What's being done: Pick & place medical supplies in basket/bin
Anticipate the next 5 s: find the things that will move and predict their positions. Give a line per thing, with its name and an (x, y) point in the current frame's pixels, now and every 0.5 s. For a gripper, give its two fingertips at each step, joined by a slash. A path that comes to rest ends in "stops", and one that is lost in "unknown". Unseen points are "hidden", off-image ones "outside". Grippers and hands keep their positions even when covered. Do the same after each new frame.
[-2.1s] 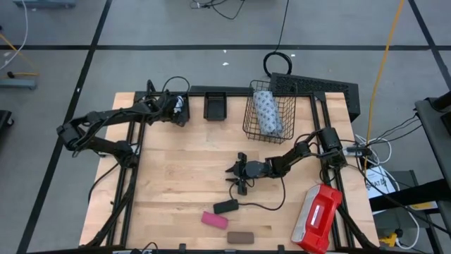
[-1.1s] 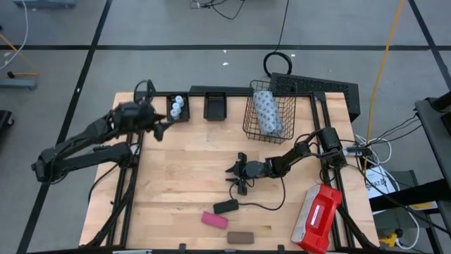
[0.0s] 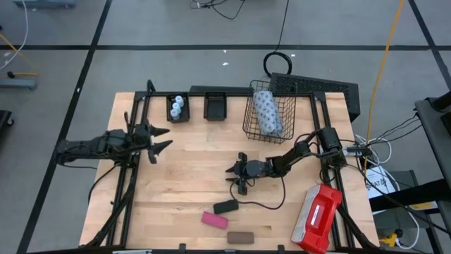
black bandage roll: (225, 207) (225, 207) (225, 207) (226, 208) (226, 209) (226, 210) (224, 195) (219, 171) (214, 151) (209, 138) (210, 139)
robot's left gripper: (171, 131)/(173, 141) (175, 135)/(177, 146) (176, 138)/(177, 149) (177, 138)/(177, 149) (176, 137)/(177, 148) (176, 136)/(176, 148) (174, 134)/(174, 145) (173, 133)/(174, 144) (172, 129)/(174, 141) (174, 131)/(175, 141) (189, 129)/(193, 139)
robot's right gripper: (227, 179)/(228, 172) (227, 180)/(227, 173) (227, 185)/(227, 178) (233, 205)/(229, 192) (231, 211)/(228, 196) (233, 211)/(231, 201) (230, 198)/(229, 196) (224, 172)/(224, 169) (218, 150)/(218, 148) (214, 140)/(215, 137) (215, 141)/(215, 138)

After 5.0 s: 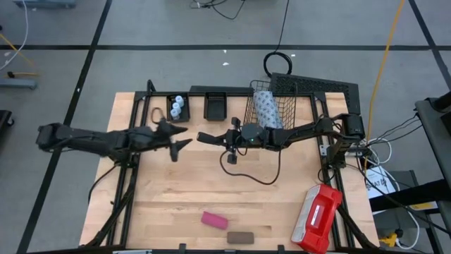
black bandage roll: (210, 139) (208, 146) (207, 150) (206, 155) (206, 159) (209, 163) (210, 150) (208, 140) stops
robot's left gripper: (189, 129)/(193, 139) (206, 137)/(209, 148) (207, 141)/(208, 150) (204, 140)/(204, 143) (204, 163)/(204, 166) (207, 169)/(206, 172) (210, 146)/(209, 149) (207, 140)/(207, 143) stops
robot's right gripper: (215, 141)/(215, 138) (214, 148)/(214, 145) (213, 147)/(213, 145) (215, 150)/(215, 144) (219, 165)/(217, 157) (217, 163)/(215, 156) (218, 153)/(218, 146) (213, 149)/(212, 141) (214, 147)/(214, 134) (215, 144)/(215, 134) (215, 141)/(215, 139)

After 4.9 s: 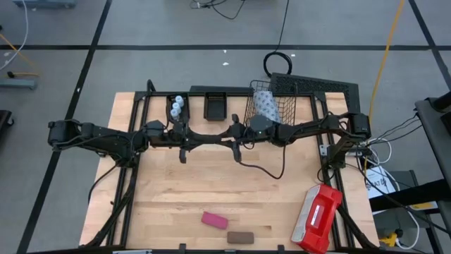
black bandage roll: (208, 140) (211, 143) (214, 148) (216, 153) (216, 154) (216, 147) (212, 120) (210, 101) (211, 104) (212, 105) (214, 108)
robot's left gripper: (207, 139)/(207, 142) (206, 142)/(206, 146) (205, 144)/(206, 150) (210, 140)/(211, 154) (214, 149)/(214, 160) (213, 149)/(213, 152) (212, 110)/(213, 112) (210, 100)/(212, 100) (209, 105)/(212, 105) (207, 105)/(213, 104) (206, 102)/(215, 102)
robot's right gripper: (215, 141)/(215, 137) (219, 147)/(219, 145) (220, 151)/(220, 150) (222, 154)/(222, 153) (222, 155)/(221, 153) (223, 154)/(222, 150) (243, 142)/(244, 133) (248, 136)/(249, 128) stops

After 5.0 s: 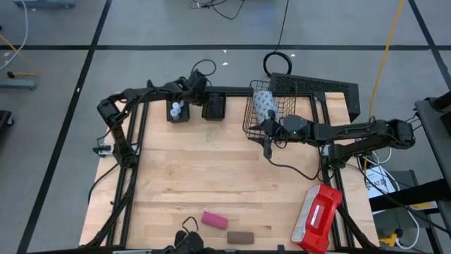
brown bandage roll: (240, 238) (240, 238) (240, 238) (240, 238) (240, 238) (240, 238) (240, 236) (239, 223) (243, 199) (242, 175) (237, 167)
robot's left gripper: (206, 102)/(215, 102) (214, 95)/(219, 102) (215, 165)/(209, 180) (220, 173)/(217, 185) (216, 183)/(214, 195) (218, 186)/(217, 197) (226, 184)/(227, 196) (231, 187)/(233, 199) (234, 182)/(235, 194) (239, 169)/(240, 180) (237, 161)/(237, 171)
robot's right gripper: (248, 137)/(249, 129) (248, 137)/(249, 130) (248, 138)/(249, 130) (249, 162)/(246, 156) (253, 196)/(248, 188) (247, 236)/(240, 222) (246, 248)/(240, 234) (242, 227)/(240, 217) (246, 199)/(246, 196) (241, 175)/(241, 172) (235, 168)/(235, 165)

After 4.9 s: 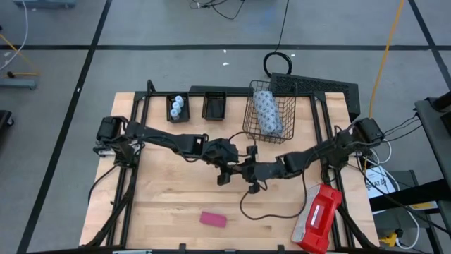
brown bandage roll: (238, 168) (235, 163) (228, 137) (221, 111) (214, 100) (209, 99) (210, 101) (215, 108) (215, 108) (216, 107) hidden
robot's left gripper: (239, 162)/(239, 173) (233, 163)/(233, 165) (229, 143)/(229, 146) (224, 121)/(226, 123) (214, 100)/(216, 100) (210, 103)/(213, 103) (209, 103)/(215, 103) (208, 103)/(215, 103) (215, 105)/(222, 108) (211, 106)/(219, 112) (209, 108)/(217, 112)
robot's right gripper: (235, 170)/(235, 167) (234, 165)/(234, 162) (241, 163)/(242, 155) (259, 159)/(260, 152) stops

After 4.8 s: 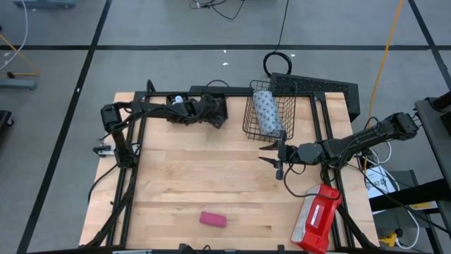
pink bandage roll: (213, 219) (213, 219) (213, 219) (213, 219) (213, 219) (213, 219) (213, 219) (213, 219) (213, 220) (213, 221) (224, 195)
small black plastic bin: (216, 107) (215, 107) (213, 108) (210, 109) stops
robot's left gripper: (210, 109)/(217, 114) (208, 108)/(214, 110) (209, 107)/(211, 107) (202, 110)/(205, 110) (203, 109)/(207, 110) (201, 108)/(209, 109) (200, 99)/(210, 104) (219, 135)/(221, 147) (217, 193)/(212, 208) (216, 212)/(212, 227) (220, 187)/(222, 201)

